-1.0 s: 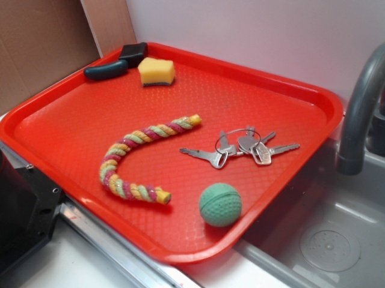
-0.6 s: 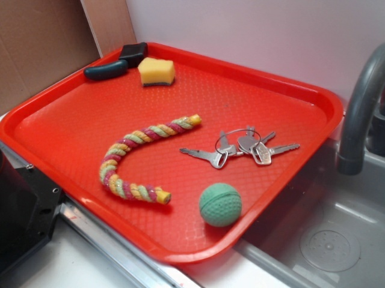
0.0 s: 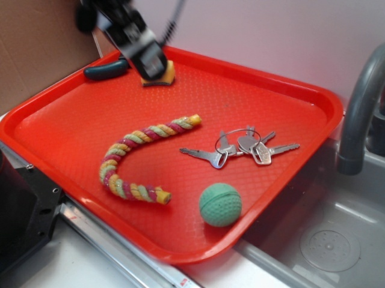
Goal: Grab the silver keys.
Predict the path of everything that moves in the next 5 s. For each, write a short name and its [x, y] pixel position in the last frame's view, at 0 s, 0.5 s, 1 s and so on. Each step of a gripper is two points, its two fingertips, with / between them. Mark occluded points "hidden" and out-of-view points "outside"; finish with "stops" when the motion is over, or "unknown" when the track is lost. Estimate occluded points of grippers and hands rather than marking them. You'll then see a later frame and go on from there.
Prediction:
silver keys on a ring: [243, 148] [243, 148] [243, 148] [243, 147] [247, 145] [251, 145] [251, 145] [251, 145] [251, 145] [195, 105] [112, 55]
robot's right gripper: [137, 43]/[159, 63] [189, 107]/[208, 138] [214, 123]/[230, 156] [222, 129]/[231, 147] [230, 133]/[234, 143] [227, 126]/[235, 148] [233, 112]/[241, 145] [241, 123]/[245, 148] [241, 137]/[242, 148] [195, 95]/[198, 103] [99, 28]/[106, 32]

